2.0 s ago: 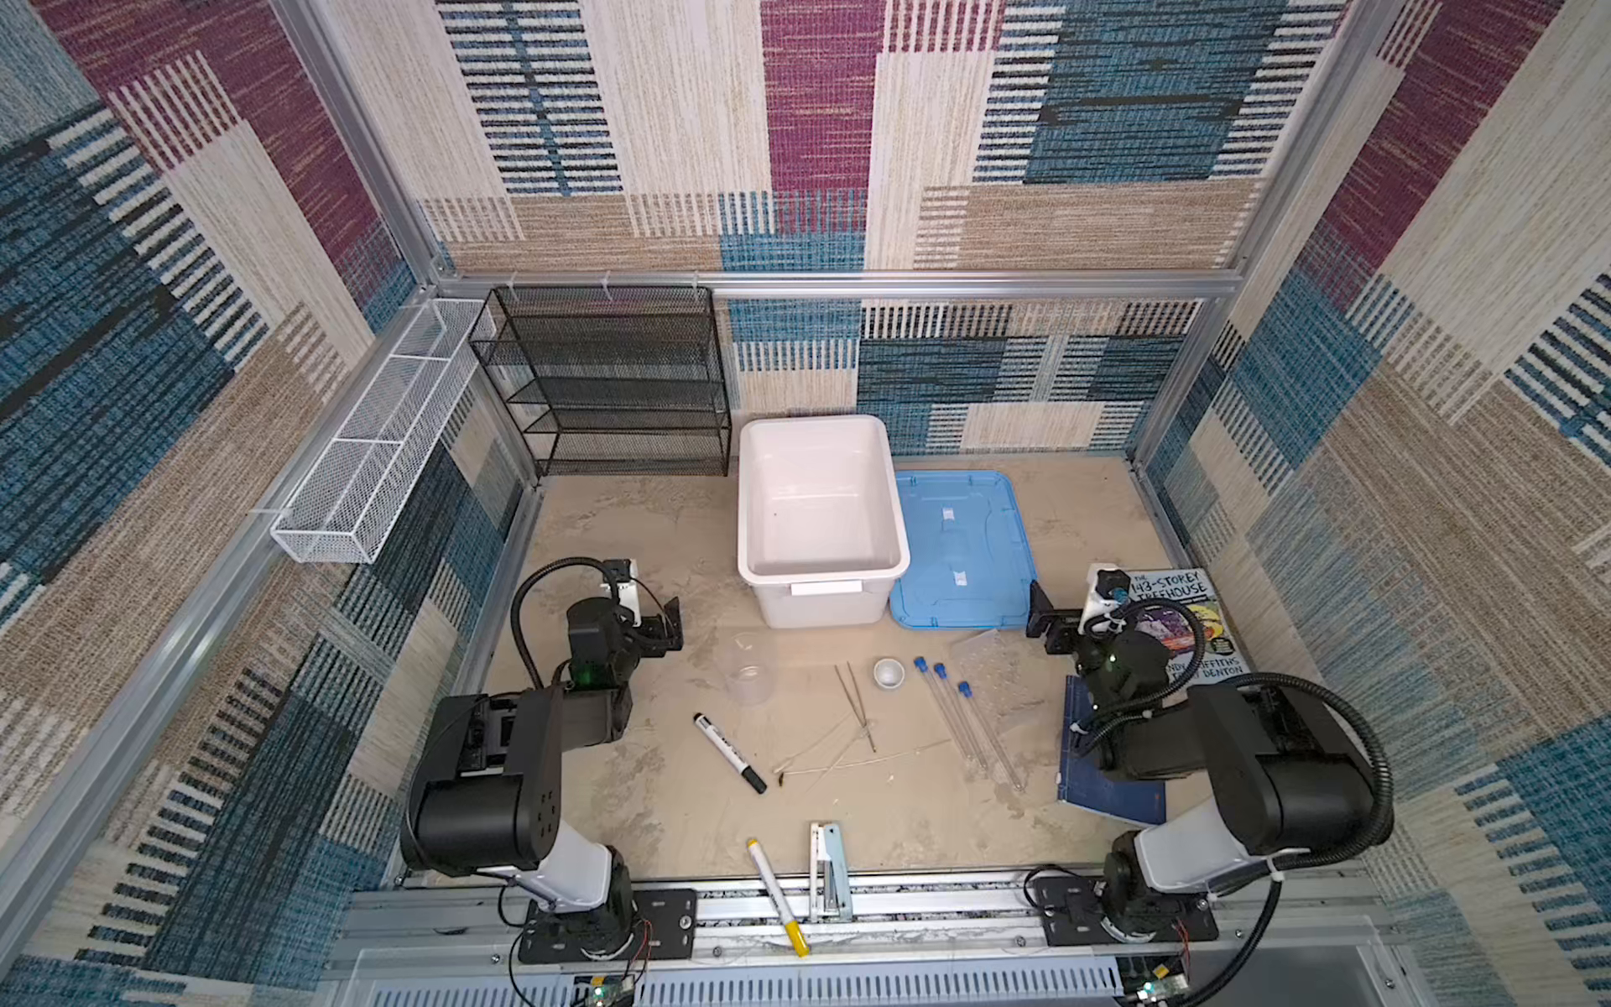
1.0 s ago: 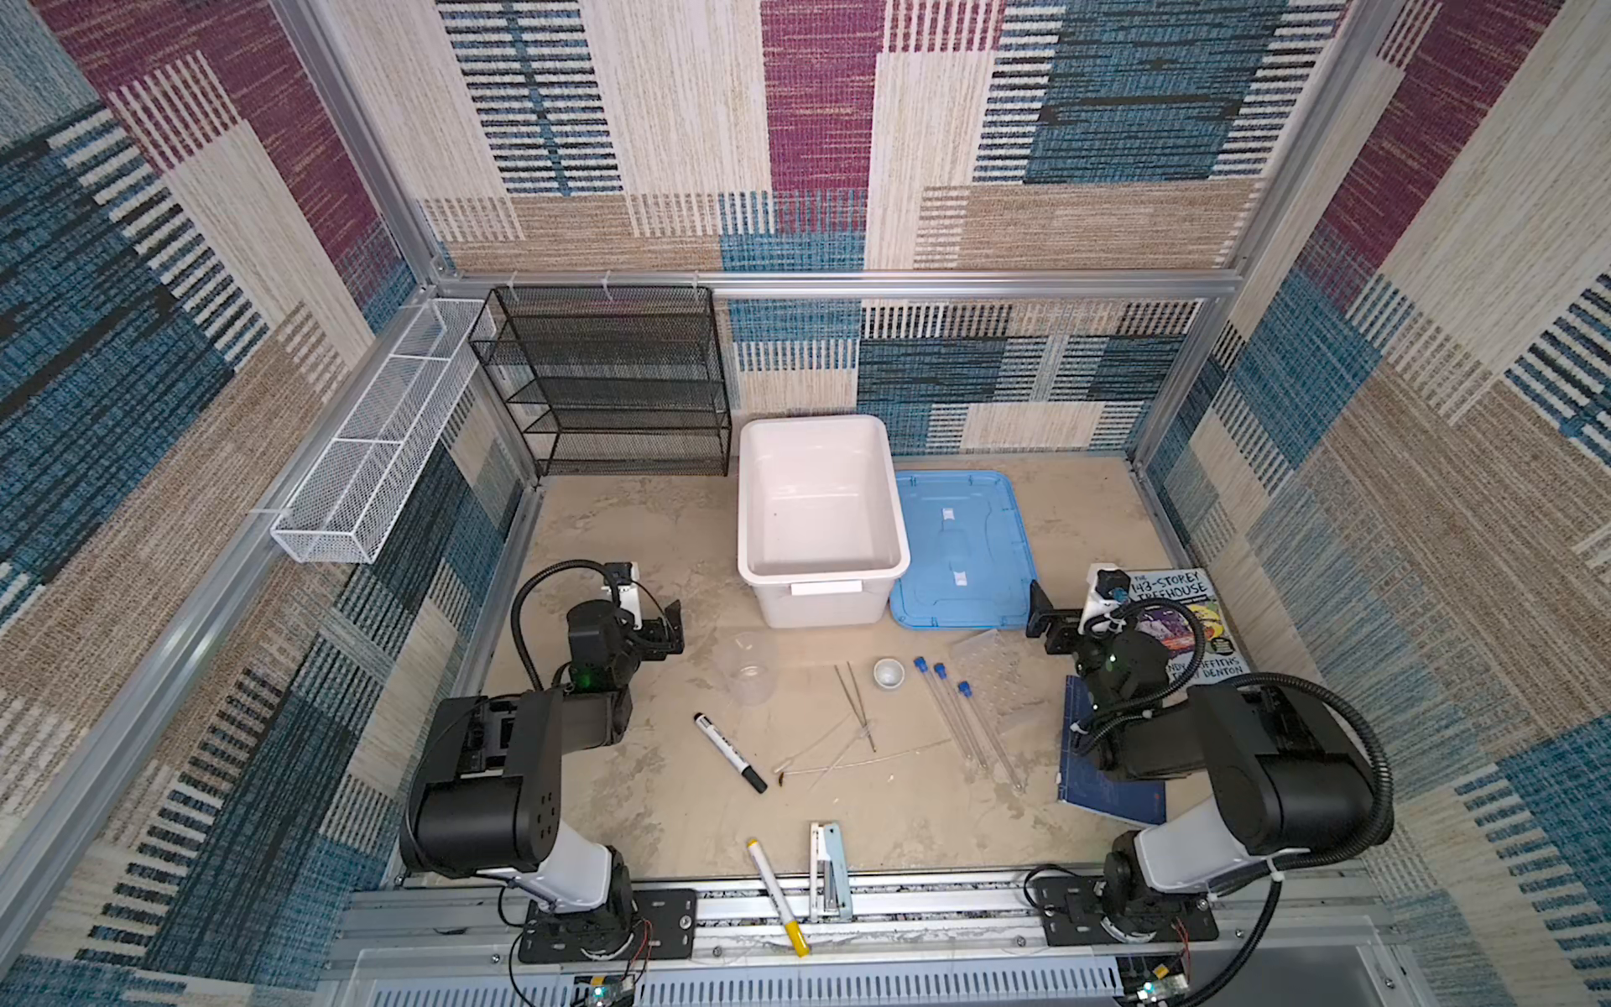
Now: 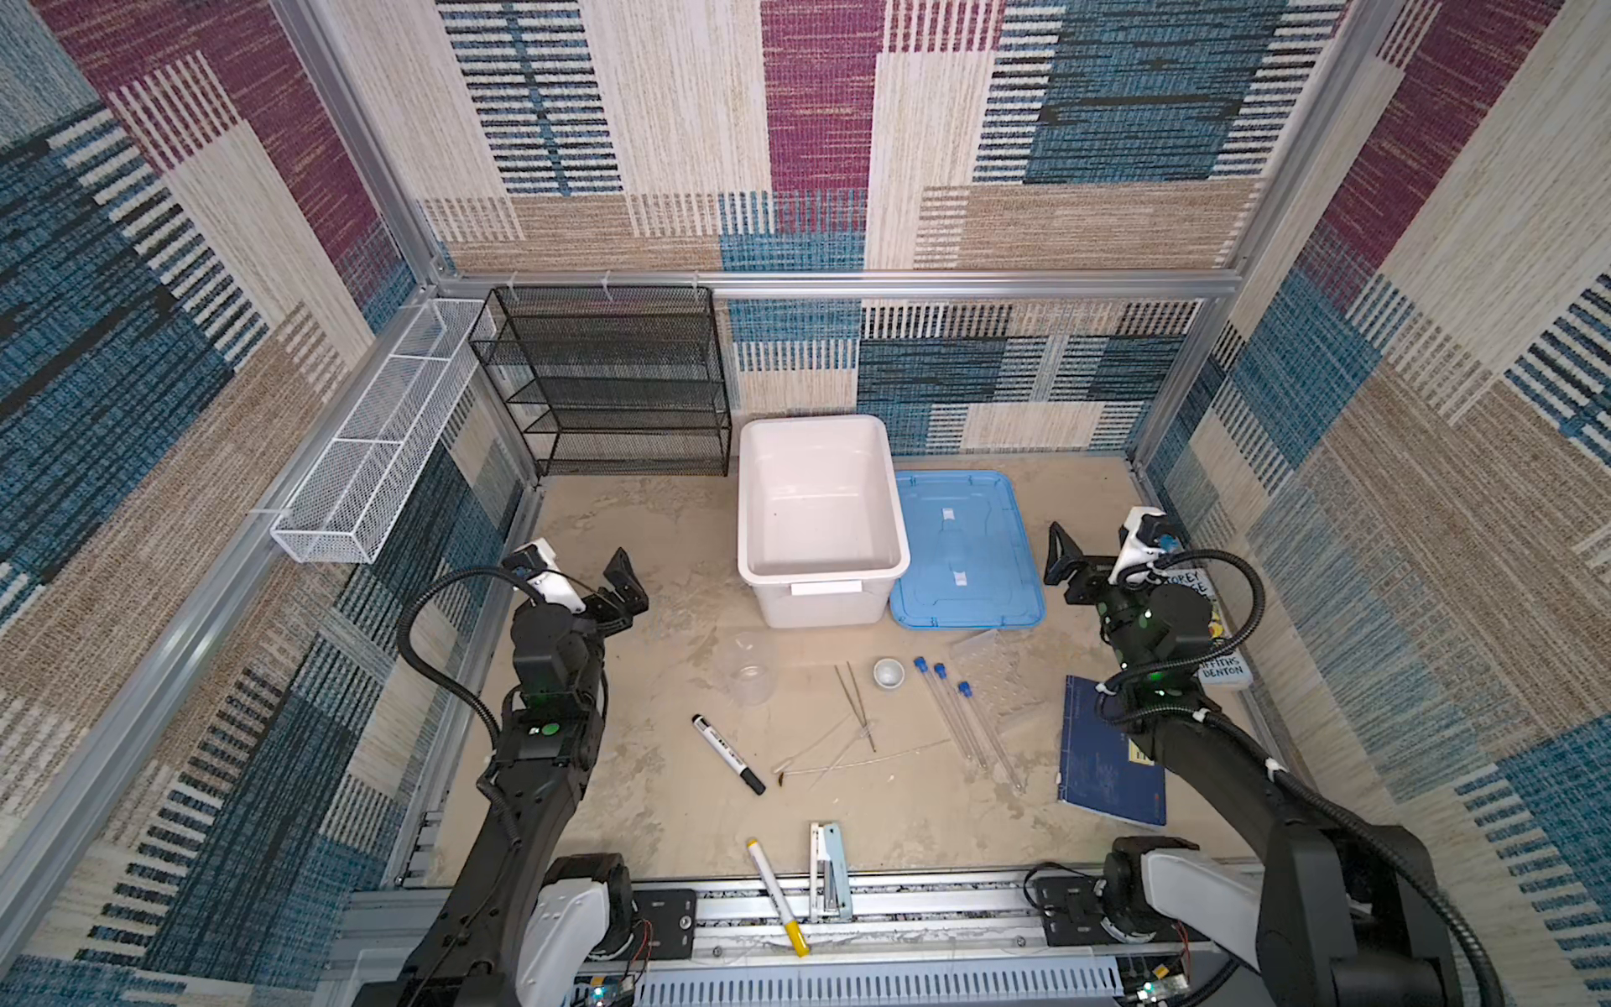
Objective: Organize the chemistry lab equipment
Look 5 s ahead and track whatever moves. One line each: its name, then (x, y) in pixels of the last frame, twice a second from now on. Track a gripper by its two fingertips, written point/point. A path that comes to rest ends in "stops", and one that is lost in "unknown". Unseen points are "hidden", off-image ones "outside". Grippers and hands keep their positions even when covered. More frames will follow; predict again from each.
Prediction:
robot's left gripper: (560, 579)/(623, 552) (723, 602)/(776, 587) (883, 642)/(930, 645) (922, 680)/(956, 683) (926, 690)/(952, 692) stops
robot's right gripper: (1054, 525)/(1119, 529) (1002, 547)/(1051, 545) (986, 592)/(1030, 594) (989, 607)/(1035, 609) stops

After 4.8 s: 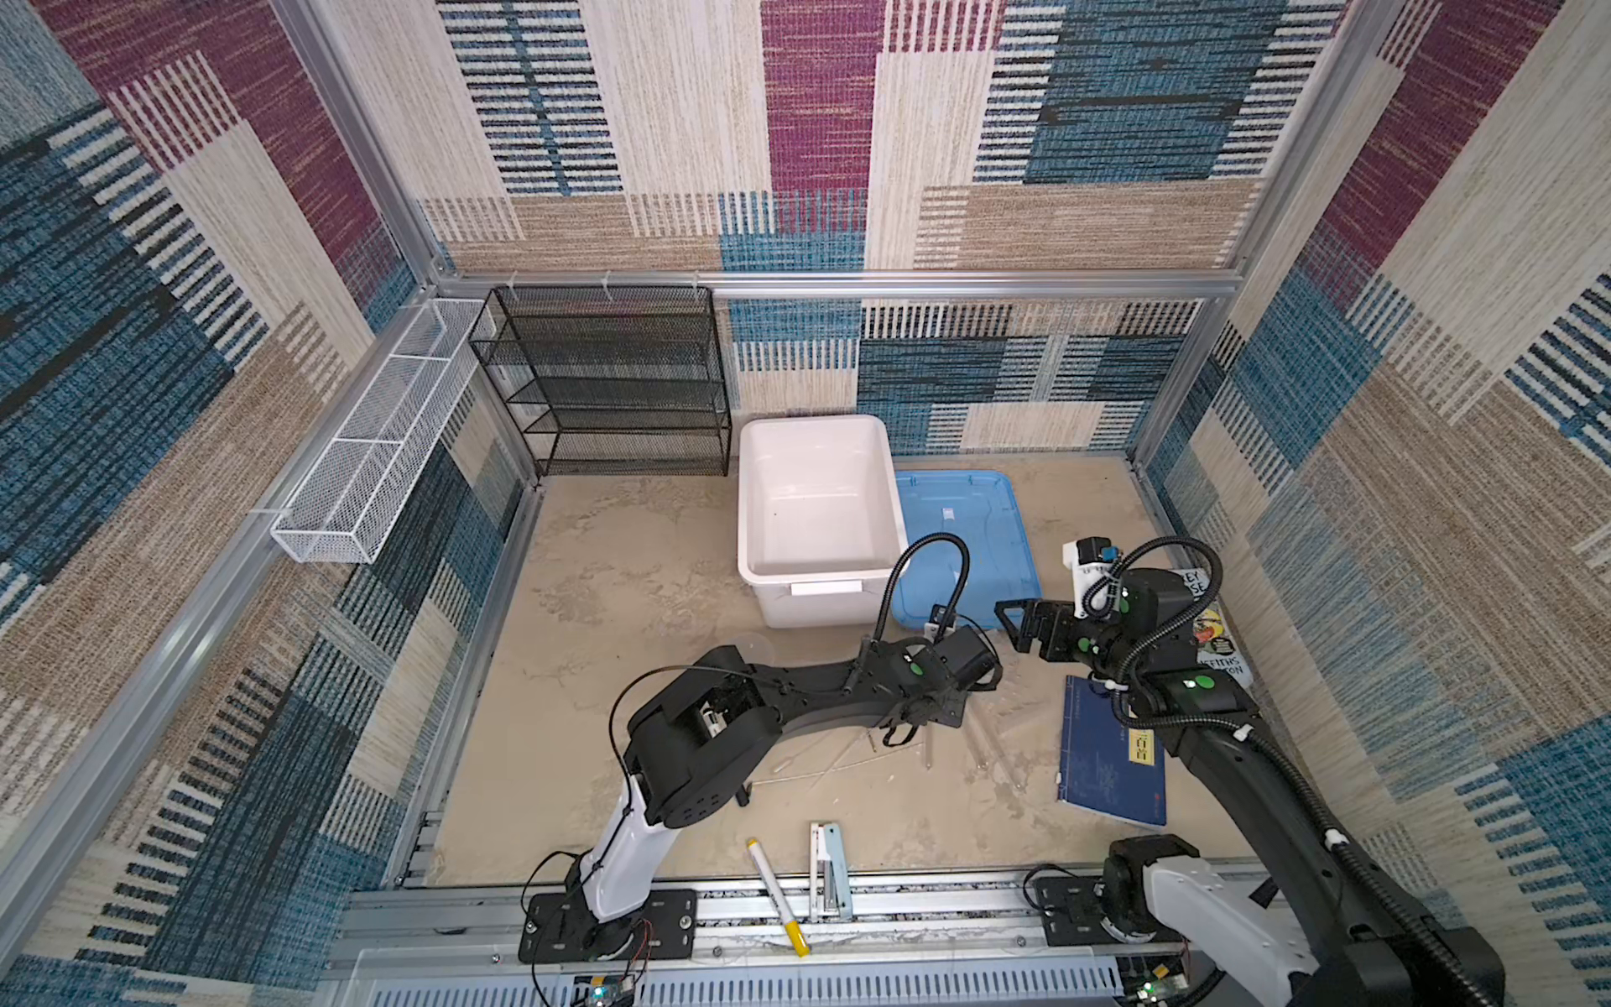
blue-capped test tube: (944, 710) hidden hidden (911, 655) (913, 652) (916, 650) (916, 650) (916, 650) (974, 631) (1019, 621) (1020, 631)
robot's left gripper: (926, 689)/(944, 694) (918, 704)/(936, 712) (926, 709)/(937, 714) (927, 678)/(938, 684) (915, 662)/(924, 669) (924, 659)/(932, 667) (925, 659)/(933, 666) (926, 658)/(934, 666) (910, 615)/(969, 646) (930, 641)/(990, 642) (934, 659)/(993, 656)
robot's right gripper: (997, 607)/(1047, 609) (998, 603)/(1048, 605) (1000, 601)/(1051, 604) (989, 592)/(1034, 594) (950, 603)/(977, 603) (935, 615)/(948, 615) (936, 614)/(943, 614) (937, 616)/(941, 616) (957, 603)/(963, 603) (1043, 565)/(1054, 566) (1034, 574)/(1045, 574)

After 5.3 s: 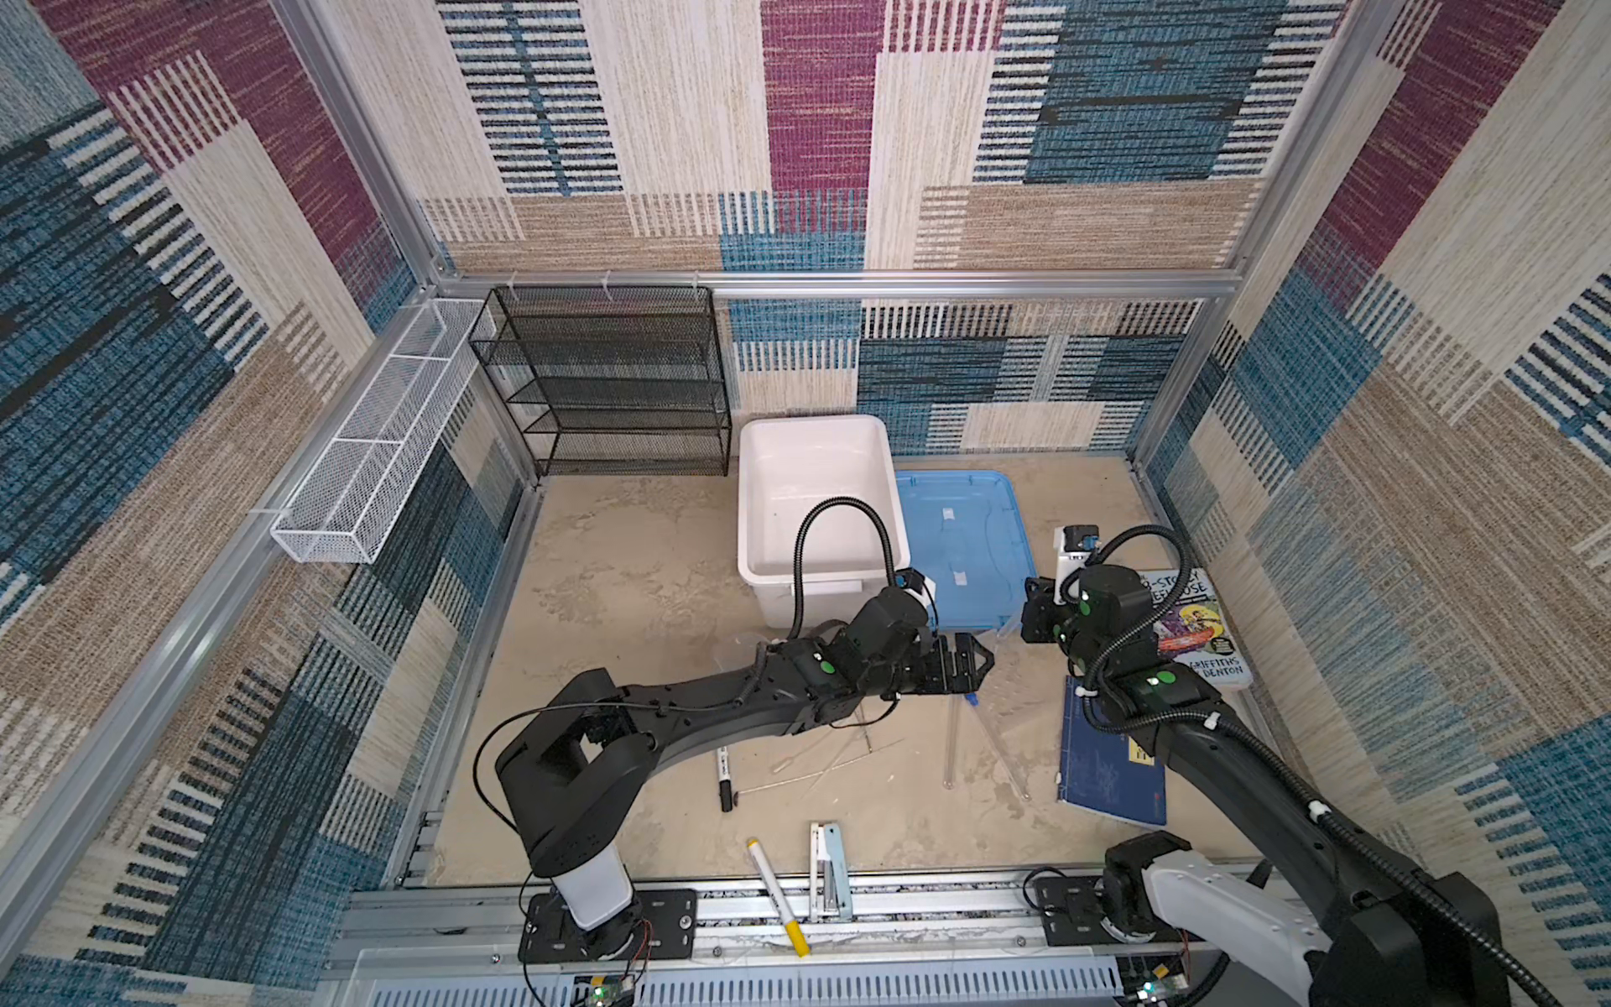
robot's left gripper: (933, 663)/(992, 659) (932, 664)/(991, 660) (926, 661)/(986, 659) (928, 668)/(980, 685) (948, 710)/(982, 728) (938, 732)/(962, 747) (933, 744)/(951, 758) (931, 742)/(944, 753) (921, 740)/(932, 748) (923, 723)/(933, 730) (927, 711)/(935, 717)
robot's right gripper: (1027, 582)/(1038, 583) (1021, 591)/(1032, 591) (1008, 598)/(1039, 598) (995, 552)/(1060, 557) (1013, 592)/(1072, 607) (1019, 601)/(1077, 616) (1020, 598)/(1079, 612) (1019, 602)/(1077, 616) (1007, 611)/(1061, 624) (1003, 600)/(1055, 610) (984, 607)/(1023, 611)

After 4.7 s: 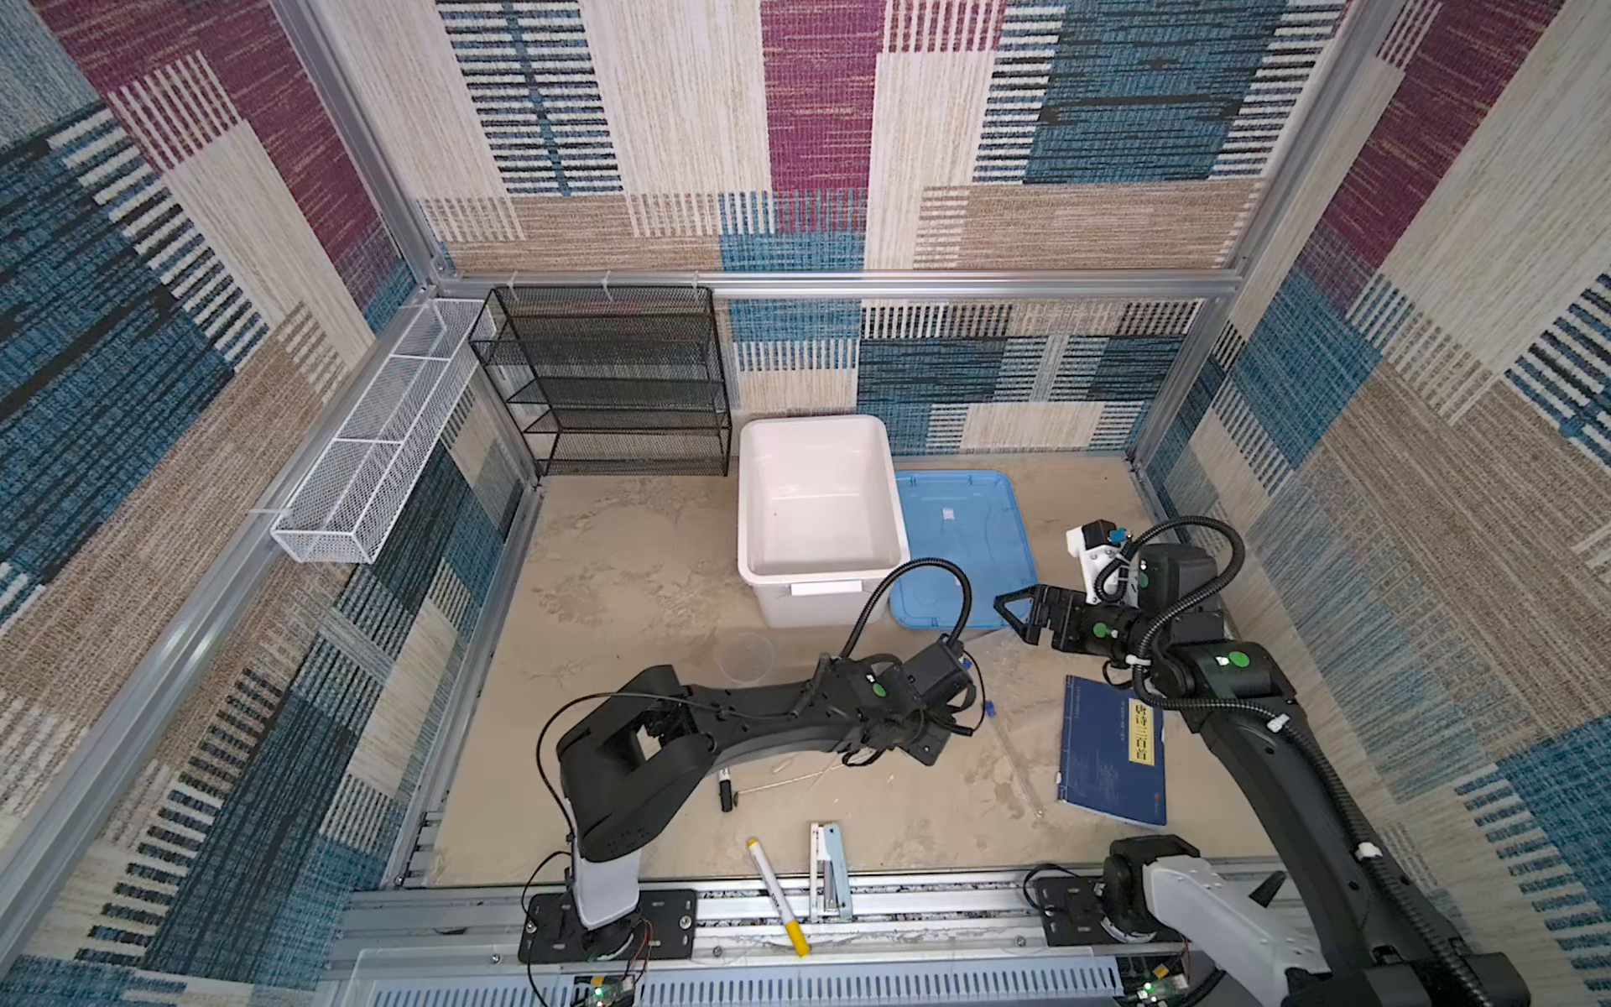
blue-capped test tube: hidden (957, 665) (957, 665) (957, 665) (959, 665) (972, 662) (1042, 657) (1053, 662) (1051, 665) stops
robot's left gripper: (923, 722)/(932, 728) (932, 705)/(940, 711) (938, 692)/(946, 699) (942, 692)/(950, 698) (943, 691)/(951, 698) (925, 677)/(976, 720) (942, 662)/(1003, 703) (946, 673)/(1006, 712) stops
robot's right gripper: (996, 602)/(1044, 609) (977, 612)/(1010, 617) (956, 625)/(972, 628) (959, 629)/(965, 630) (960, 630)/(965, 631) (972, 626)/(978, 626) (1046, 604)/(1057, 605) (1084, 605)/(1095, 607) (1072, 613)/(1083, 615) (1067, 612)/(1078, 614) (1059, 613)/(1070, 616)

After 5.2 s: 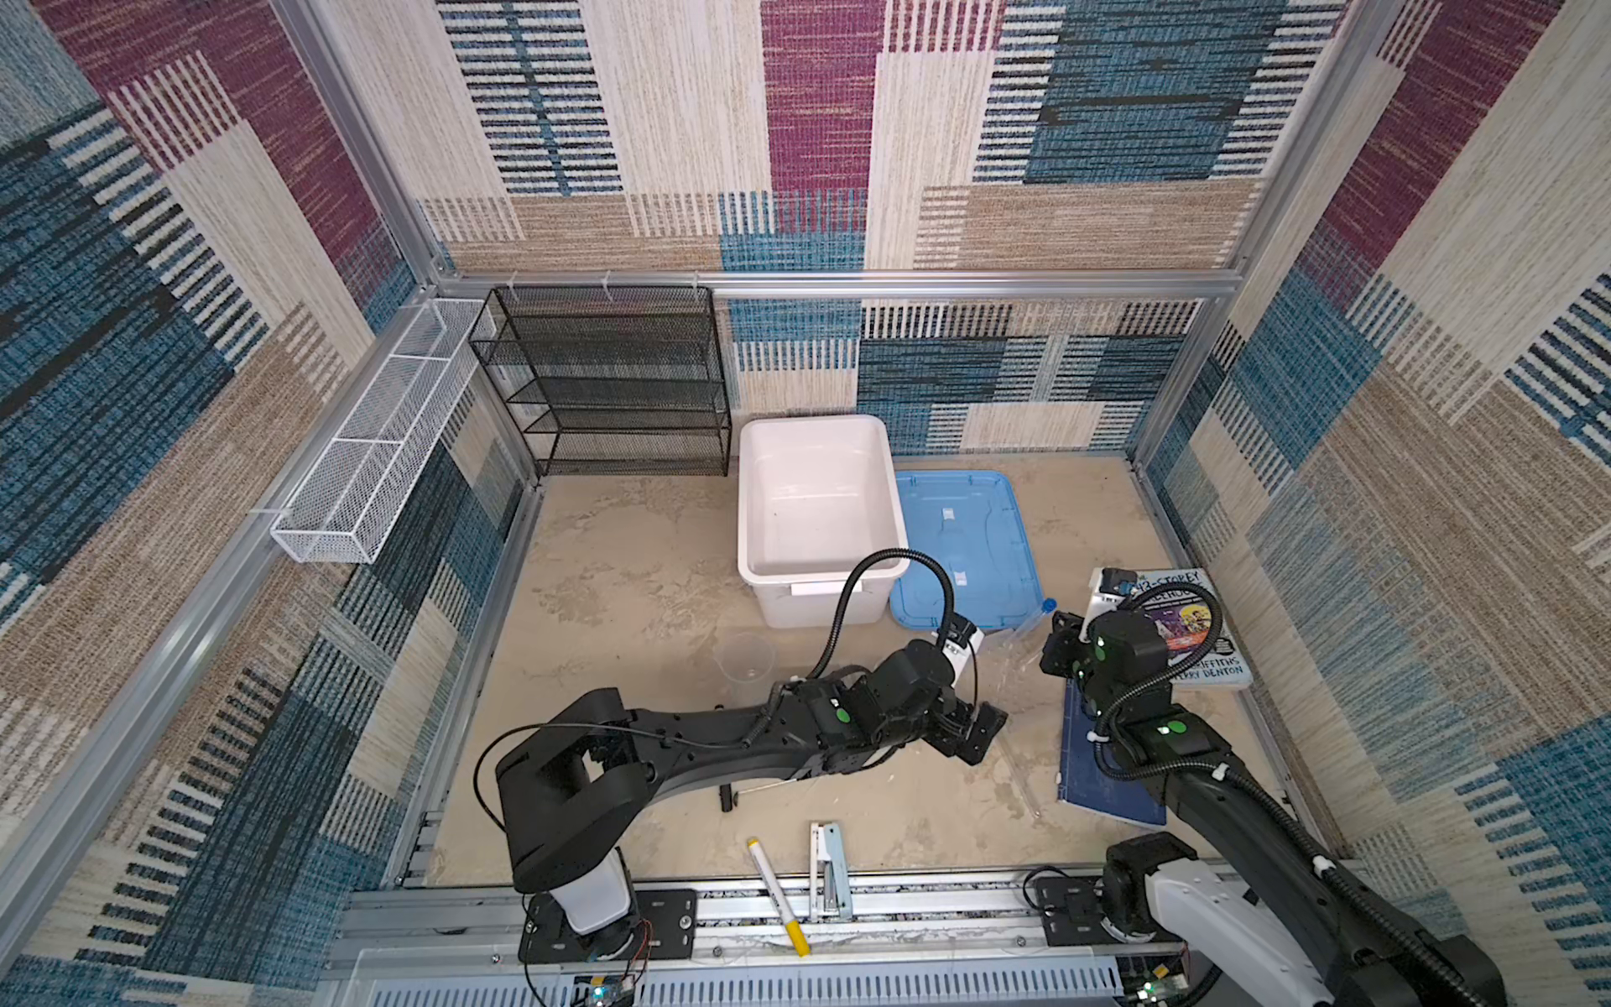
robot's left gripper: (944, 679)/(1004, 717) (943, 678)/(1003, 715) (949, 680)/(1002, 712) (976, 698)/(1018, 727) (986, 713)/(1022, 739) (977, 717)/(1008, 739) (949, 717)/(973, 733) (934, 751)/(962, 772) (921, 768)/(937, 782) (918, 766)/(933, 779) (921, 765)/(929, 772)
robot's right gripper: (1056, 616)/(1067, 618) (1045, 614)/(1072, 619) (1044, 593)/(1109, 612) (1072, 587)/(1139, 611) (1084, 593)/(1154, 619) (1095, 590)/(1165, 617) (1097, 589)/(1167, 614) (1094, 590)/(1164, 614) (1085, 593)/(1154, 615) (1074, 597)/(1141, 616) (1067, 595)/(1134, 611)

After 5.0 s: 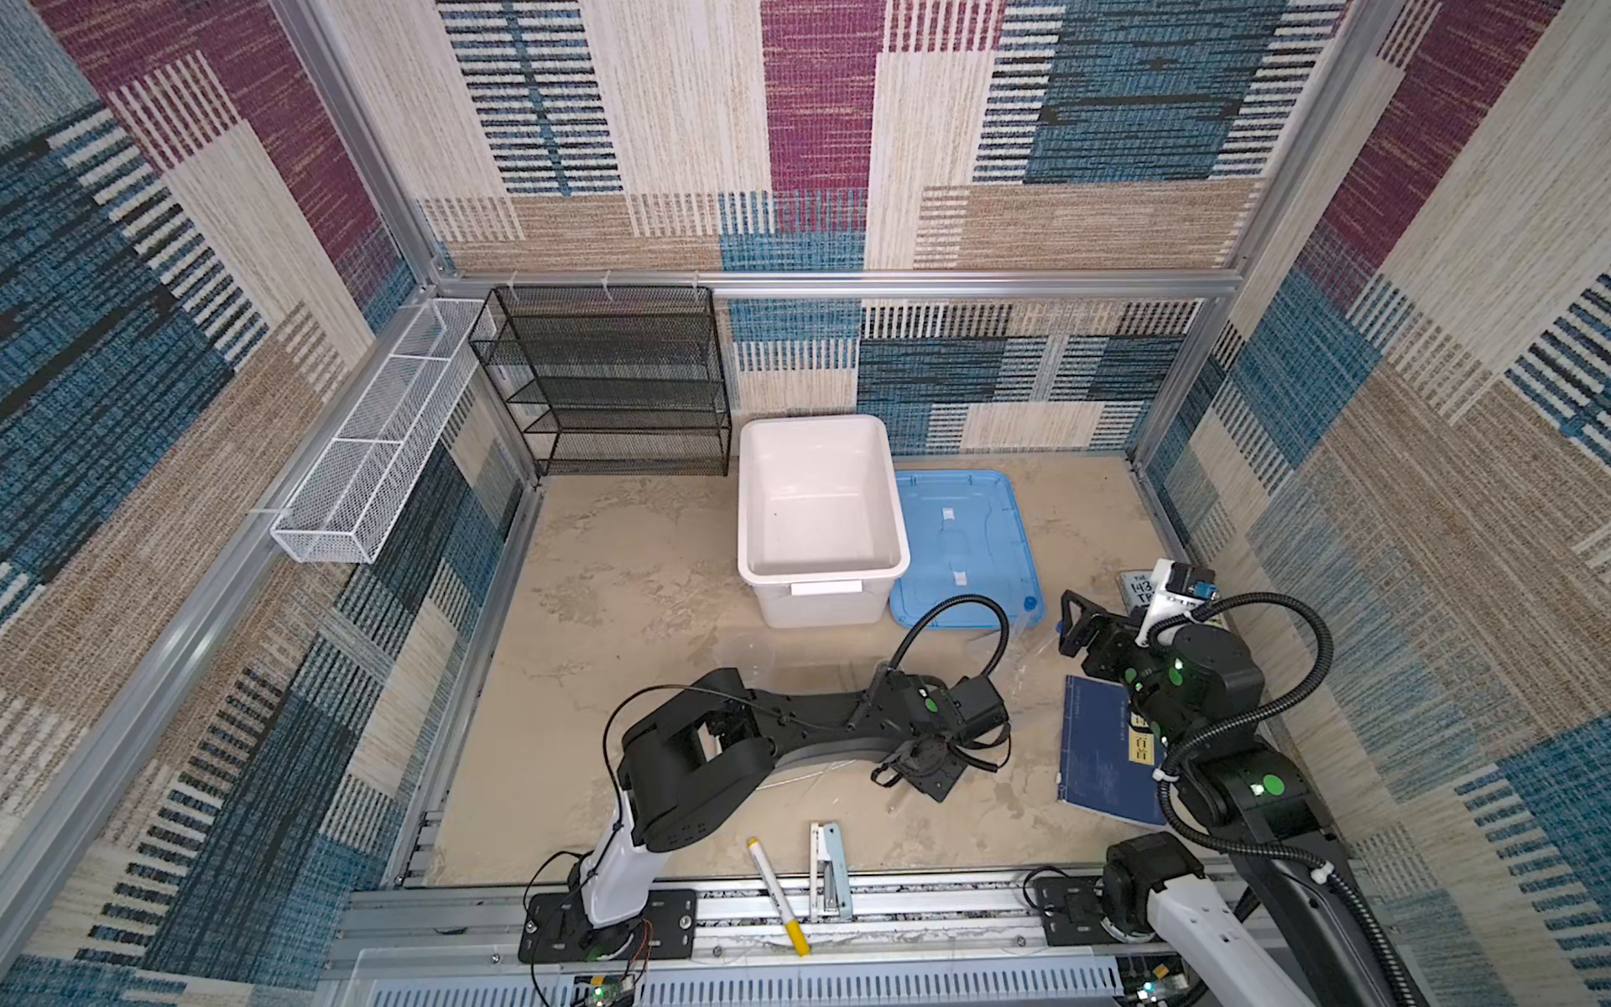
blue-capped test tube: hidden hidden (932, 708) (926, 692) (926, 692) (928, 691) (956, 684) (992, 677) (1065, 677) (1062, 687) (1056, 689)
robot's left gripper: (921, 765)/(929, 772) (923, 745)/(931, 752) (933, 715)/(941, 721) (923, 697)/(931, 704) (922, 692)/(931, 699) (924, 689)/(932, 696) (907, 672)/(954, 714) (922, 659)/(981, 705) stops
robot's right gripper: (1064, 595)/(1130, 611) (1023, 599)/(1084, 603) (987, 589)/(1041, 586) (953, 617)/(988, 612) (938, 637)/(953, 633) (936, 645)/(944, 643) (938, 643)/(944, 642) (990, 628)/(999, 627) (1087, 617)/(1099, 621) (1097, 631)/(1109, 636) (1089, 633)/(1101, 638)

